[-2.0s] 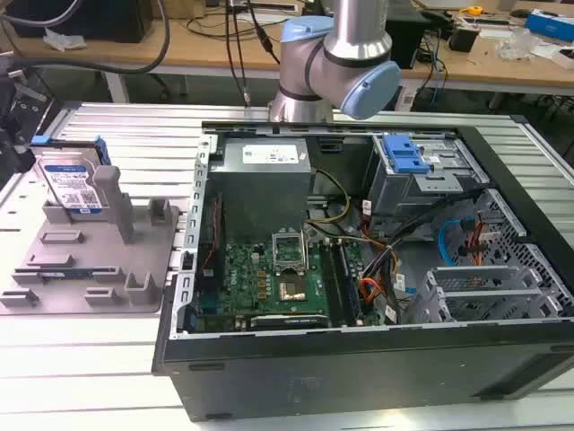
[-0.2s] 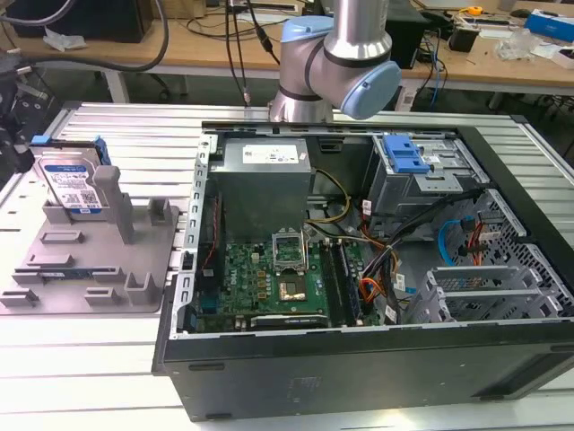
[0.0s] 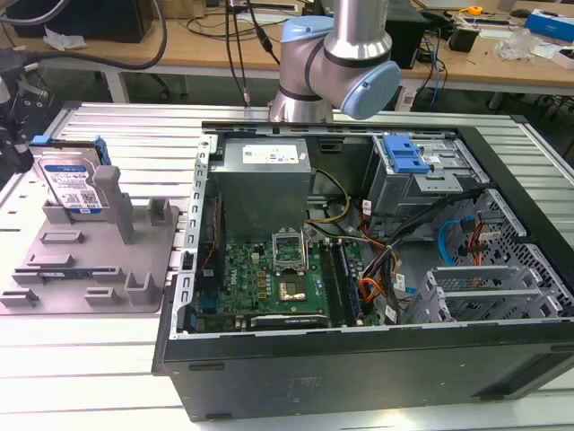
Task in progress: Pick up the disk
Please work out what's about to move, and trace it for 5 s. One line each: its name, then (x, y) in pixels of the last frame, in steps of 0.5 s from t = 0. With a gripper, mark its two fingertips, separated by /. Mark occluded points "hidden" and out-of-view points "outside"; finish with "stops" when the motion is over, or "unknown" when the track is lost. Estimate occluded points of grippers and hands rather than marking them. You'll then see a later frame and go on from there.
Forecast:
black two-finger gripper: (27, 169)/(18, 171) (26, 169)/(18, 172) (33, 167)/(11, 175) (44, 163)/(0, 179) (45, 162)/(0, 183) (46, 162)/(2, 186) (46, 162)/(5, 189) (44, 162)/(9, 191) (43, 161)/(12, 190) stops

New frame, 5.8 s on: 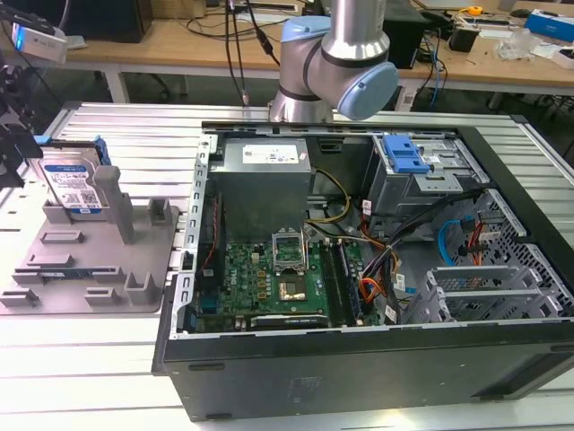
black two-finger gripper: (37, 157)/(17, 186) (25, 149)/(5, 176) (20, 141)/(1, 167) (22, 134)/(4, 160) (22, 134)/(4, 160) (26, 132)/(8, 158) (33, 132)/(16, 157) (40, 136)/(28, 156) (43, 139)/(32, 158) (44, 141)/(35, 160) (46, 144)/(37, 162)

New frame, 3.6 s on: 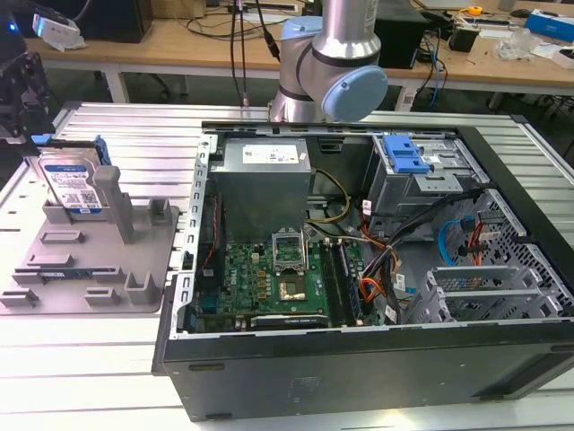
black two-finger gripper: (41, 136)/(30, 156) (43, 139)/(33, 158) (44, 142)/(35, 160) (46, 144)/(38, 163) (47, 146)/(39, 164) (47, 147)/(40, 165) (48, 147)/(41, 166) (48, 149)/(41, 167) stops

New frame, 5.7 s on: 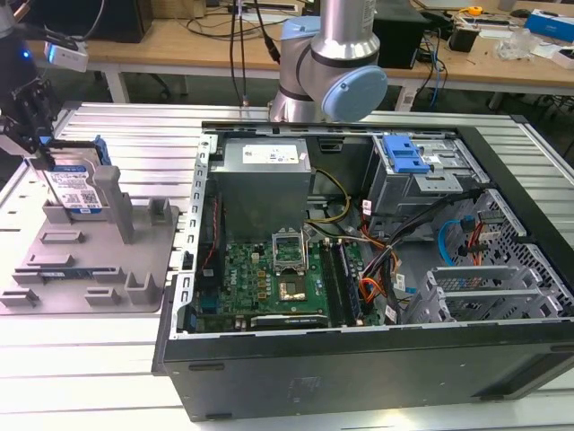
hard disk in blue caddy: (74, 181) (74, 181) (72, 175) (69, 167) (64, 155) (59, 143) (51, 127) (43, 109) (35, 92) (27, 73) (17, 53)
black two-finger gripper: (49, 157)/(46, 170) (49, 157)/(46, 170) (46, 151)/(43, 164) (41, 142)/(38, 154) (34, 128)/(31, 141) (27, 114)/(23, 127) (18, 96)/(14, 109) (8, 75)/(4, 88) outside outside outside

